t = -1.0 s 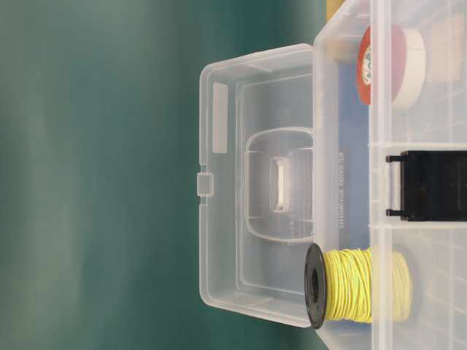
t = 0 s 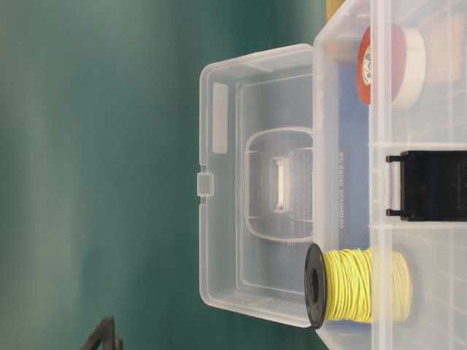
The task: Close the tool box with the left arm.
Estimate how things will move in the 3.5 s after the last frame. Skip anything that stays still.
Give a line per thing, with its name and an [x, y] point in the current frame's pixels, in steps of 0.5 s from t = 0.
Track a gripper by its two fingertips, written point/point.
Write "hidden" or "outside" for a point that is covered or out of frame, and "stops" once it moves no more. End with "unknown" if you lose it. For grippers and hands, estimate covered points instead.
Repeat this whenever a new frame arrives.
clear plastic toolbox lid: [261, 185] [261, 185] [258, 185] [242, 185] [236, 185] [264, 183] [293, 180] [315, 179]
black robot gripper: [110, 318]/[114, 319] [164, 257]/[167, 259] [201, 208]/[204, 212] [176, 209]/[179, 214] [155, 210]/[159, 215] outside outside outside

